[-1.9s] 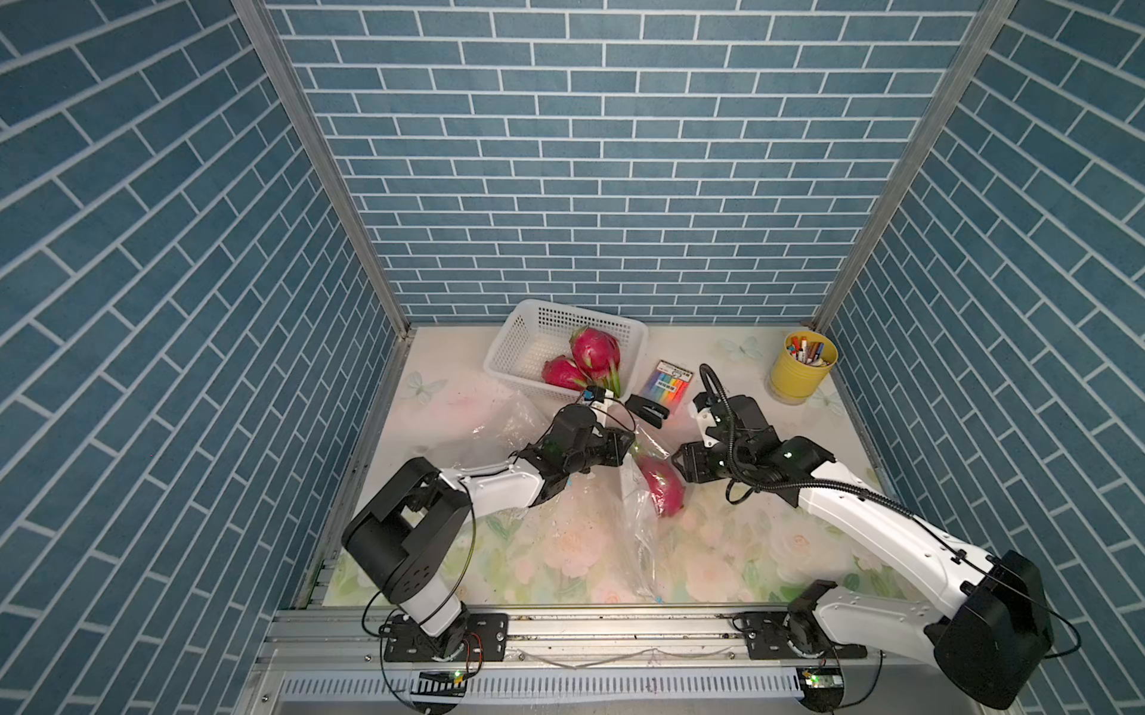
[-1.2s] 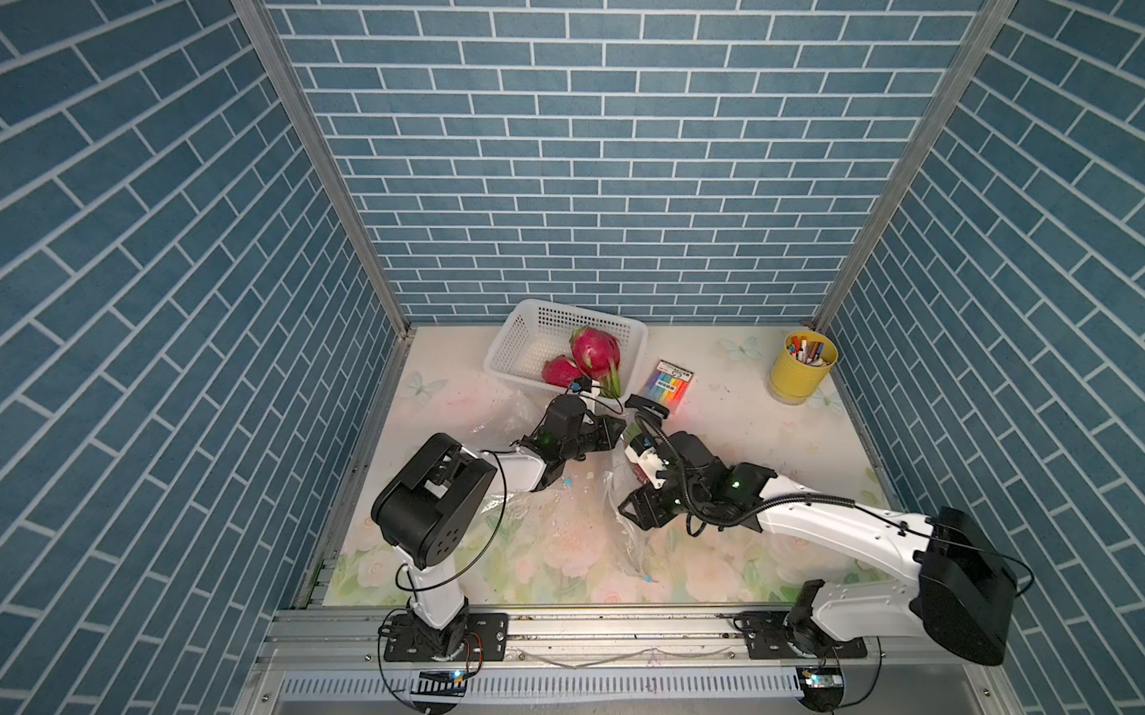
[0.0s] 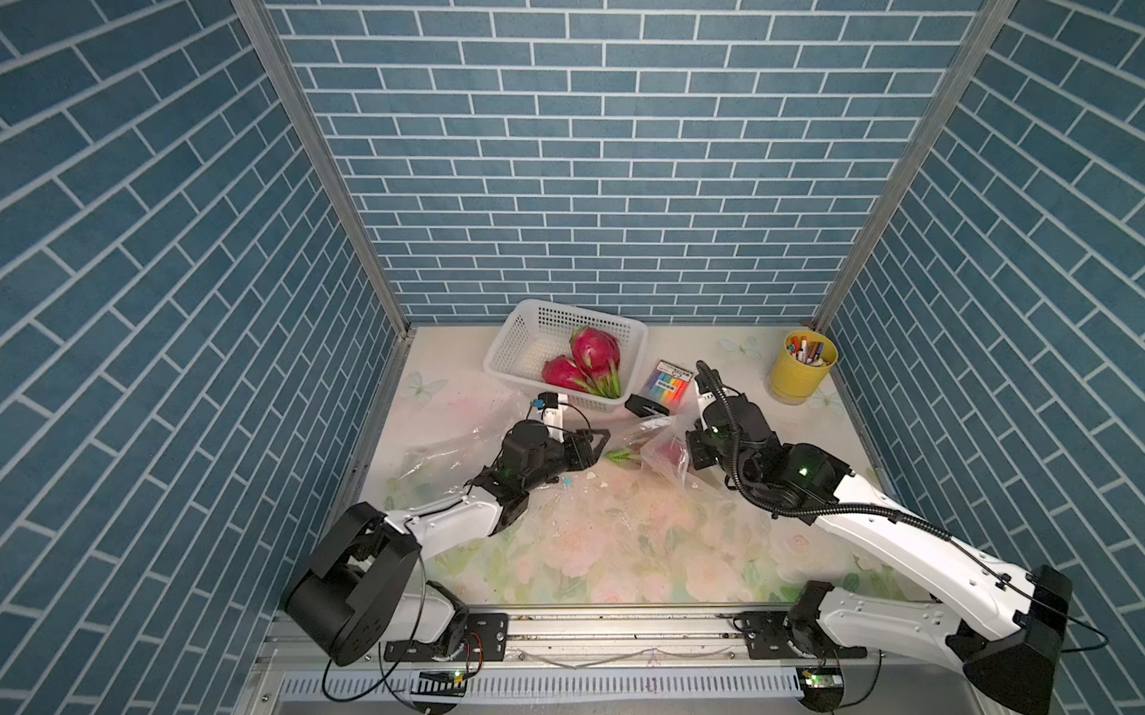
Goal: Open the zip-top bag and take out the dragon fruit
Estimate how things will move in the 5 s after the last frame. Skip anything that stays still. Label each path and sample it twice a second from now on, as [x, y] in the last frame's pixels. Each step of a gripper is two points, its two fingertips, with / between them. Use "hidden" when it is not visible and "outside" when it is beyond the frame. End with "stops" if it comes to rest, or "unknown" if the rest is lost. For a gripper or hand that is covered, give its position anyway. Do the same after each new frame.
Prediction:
pink dragon fruit: [657, 456] [666, 450] [665, 446] [664, 441] [662, 438] [656, 438] [648, 443] [649, 443] [648, 440] [640, 439] [628, 441]
clear zip-top bag: [649, 449] [666, 447] [666, 439] [667, 432] [665, 429] [660, 433] [653, 438] [661, 438] [661, 439] [655, 438] [650, 435]
robot's left gripper: [593, 436]/[609, 434] [630, 420]/[658, 431] [651, 437]/[665, 443] [653, 421]/[654, 422] [646, 418]/[647, 418] [632, 410]/[633, 410] [590, 410]/[615, 413] [583, 449]/[611, 453] [617, 436]/[621, 437] [619, 430]/[619, 430] [621, 427]/[622, 427]
robot's right gripper: [695, 420]/[696, 420] [680, 416]/[681, 416] [677, 417]/[678, 417] [686, 431]/[705, 425] [669, 431]/[670, 431] [637, 433]/[638, 433] [644, 425]/[644, 425] [652, 423]/[653, 422] [647, 430]/[653, 425] [633, 446]/[636, 444] [641, 436]/[653, 429]

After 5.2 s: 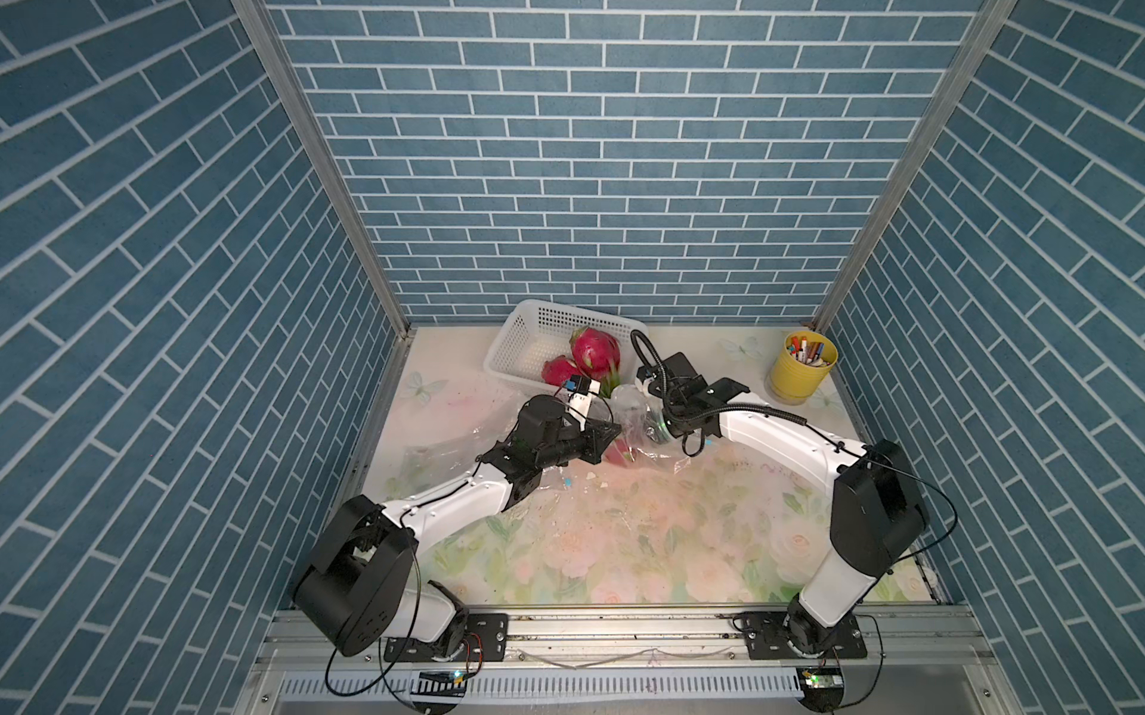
clear zip-top bag: [648, 433] [650, 428] [649, 435] [645, 442] [644, 447] [647, 454] [648, 455] [645, 452] [637, 450] [630, 448] [622, 446]
robot's right gripper: [650, 429]/[651, 429] [682, 439]/[682, 439] [636, 434]/[638, 433] [617, 436]/[630, 428] [615, 438]/[616, 438] [616, 453]/[616, 453] [636, 450]/[643, 445] [630, 448]/[634, 445] [608, 455]/[626, 440] [613, 449]/[629, 434] [596, 456]/[622, 432]

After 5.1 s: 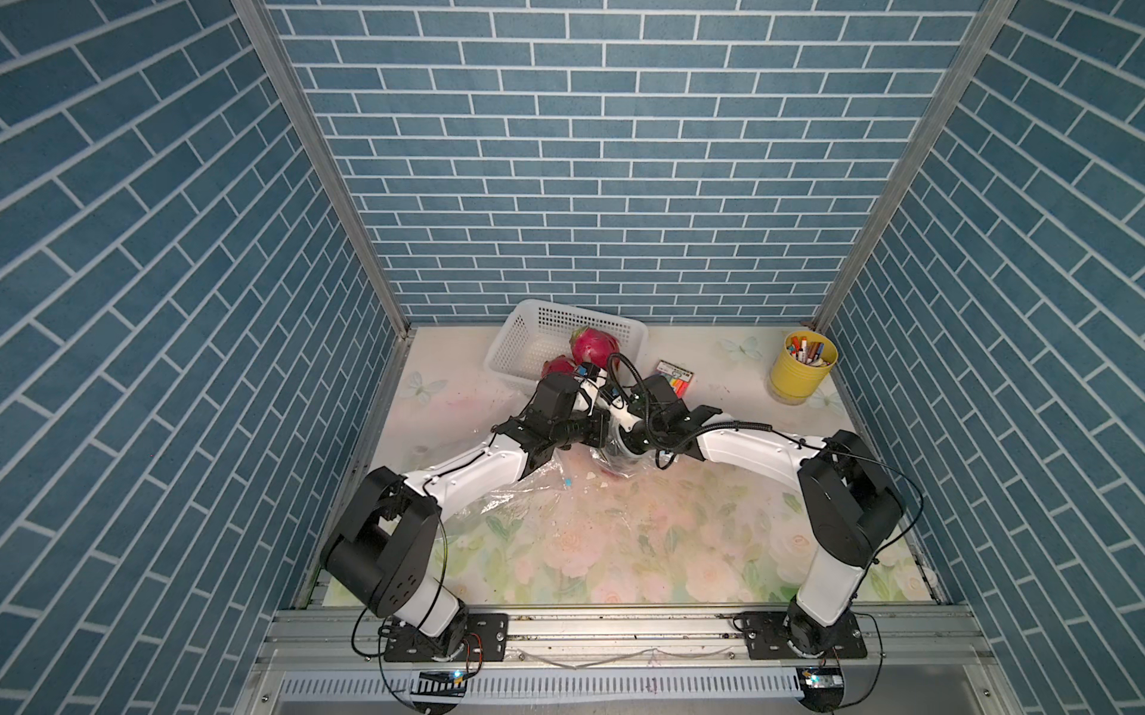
pink dragon fruit: [612, 454] [613, 449] [618, 442] [647, 436] [646, 436] [657, 428] [679, 418] [707, 411] [723, 391] [737, 364] [741, 341]
clear zip-top bag: [621, 445] [620, 442] [626, 436] [658, 426] [652, 425] [634, 421] [623, 424] [626, 427] [631, 424] [634, 415] [626, 429]
robot's left gripper: [618, 419]/[619, 420] [613, 419]/[615, 419] [588, 399]/[623, 405] [586, 389]/[618, 396] [620, 398]/[620, 398] [564, 392]/[565, 392] [551, 403]/[551, 403] [544, 407]/[545, 407] [556, 412]/[556, 412] stops
robot's right gripper: [594, 456]/[620, 432] [593, 453]/[617, 434] [607, 447]/[630, 429] [640, 439]/[659, 424] [638, 440]/[655, 426] [646, 431]/[665, 416] [669, 421]/[690, 408] [695, 415]/[720, 404] [717, 387]/[748, 377] [722, 360]/[751, 359] [738, 336]/[769, 340]

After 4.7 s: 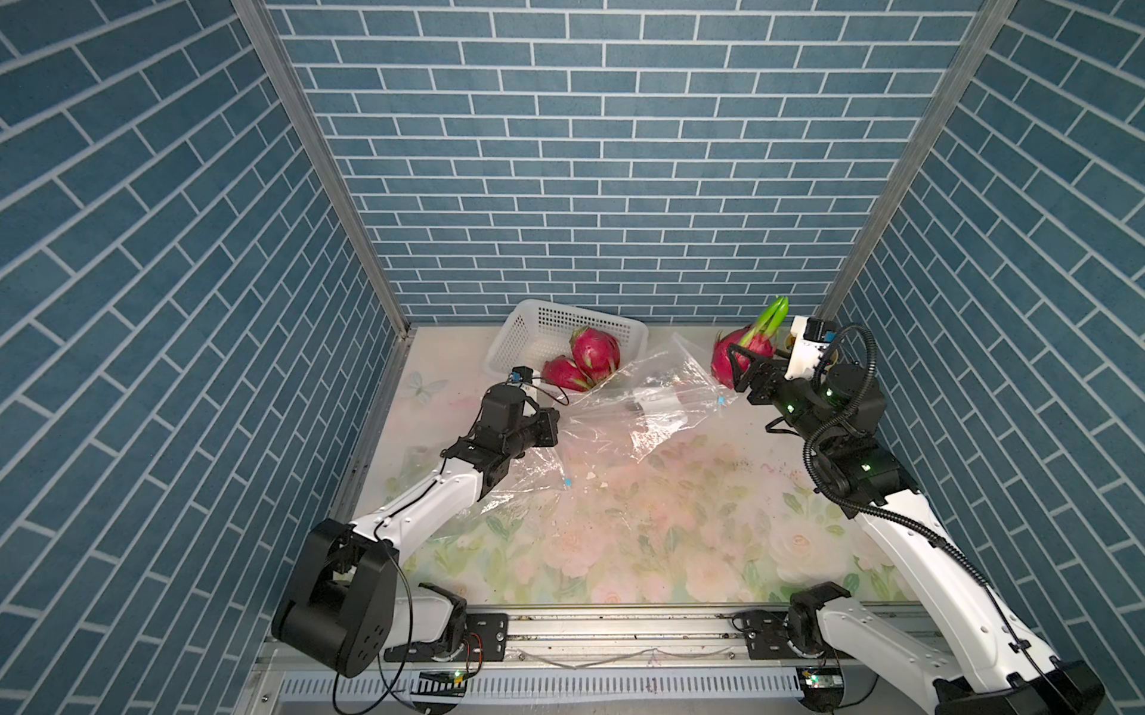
pink dragon fruit: [744, 350] [739, 332] [673, 347] [619, 360] [610, 363] [638, 367] [649, 369] stops
clear zip-top bag: [635, 409] [617, 447] [614, 454] [612, 460] [612, 461] [612, 464] [612, 464] [610, 459] [605, 452] [547, 455] [512, 456]
white plastic basket: [565, 352] [565, 352] [565, 352] [565, 352] [564, 354] [593, 360] [606, 363] stops
round pink dragon fruit: [596, 354] [596, 354] [594, 353] [591, 352] [585, 350] [611, 354] stops
small pink dragon fruit: [567, 374] [567, 374] [567, 374] [566, 374] [562, 375] [589, 383] stops
black stapler: [648, 406] [648, 406] [648, 406] [648, 406] [648, 406] [669, 417] [678, 422] stops
robot's left gripper: [556, 414]/[557, 414] [557, 416]/[557, 416] [550, 427]/[551, 427] [547, 439]/[548, 439] [546, 443]/[547, 443] [546, 444]/[547, 444] [546, 444]/[547, 444] [547, 435]/[547, 435] [548, 427]/[549, 427] [481, 403]/[482, 403] [402, 432]/[425, 417]
robot's right gripper: [733, 346]/[764, 348] [726, 326]/[755, 331] [632, 338]/[658, 339] [604, 358]/[630, 358] [597, 364]/[624, 363] [628, 364]/[658, 362] [633, 373]/[667, 370] [643, 349]/[683, 347] [662, 359]/[705, 354] [672, 375]/[716, 371] [729, 392]/[776, 396]

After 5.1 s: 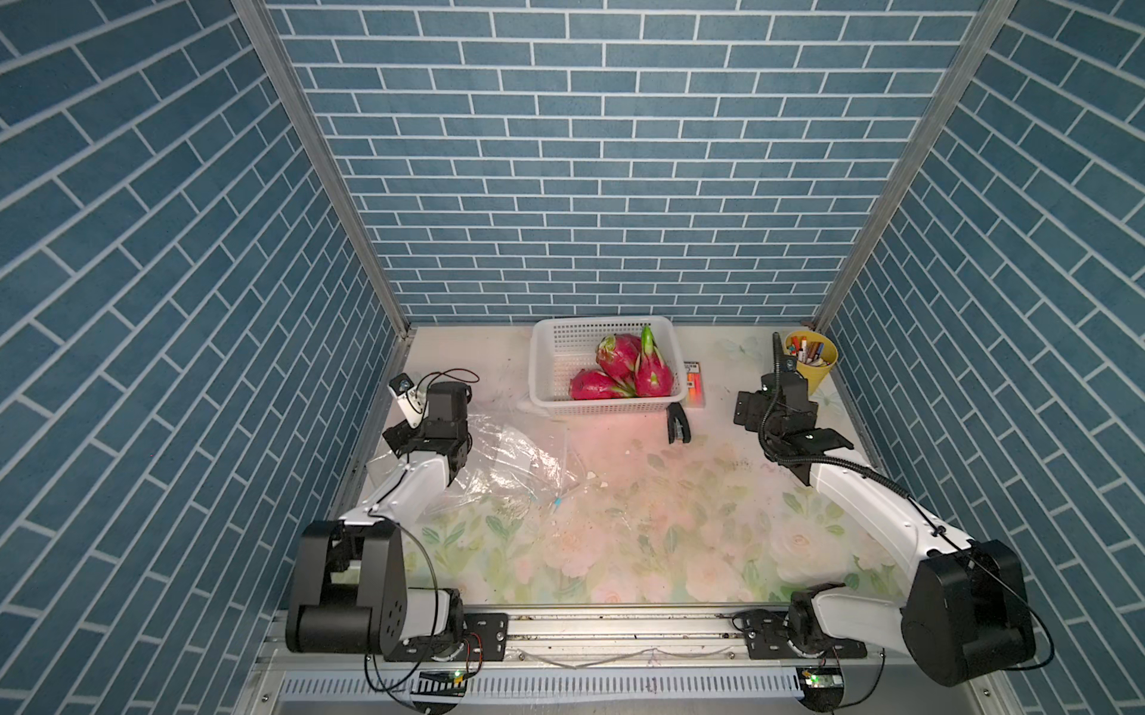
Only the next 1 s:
robot's left gripper: [391, 430]/[430, 405] [407, 402]/[452, 380] [426, 429]/[471, 416]
robot's right gripper: [747, 399]/[794, 406] [793, 428]/[840, 442] [776, 429]/[821, 440]

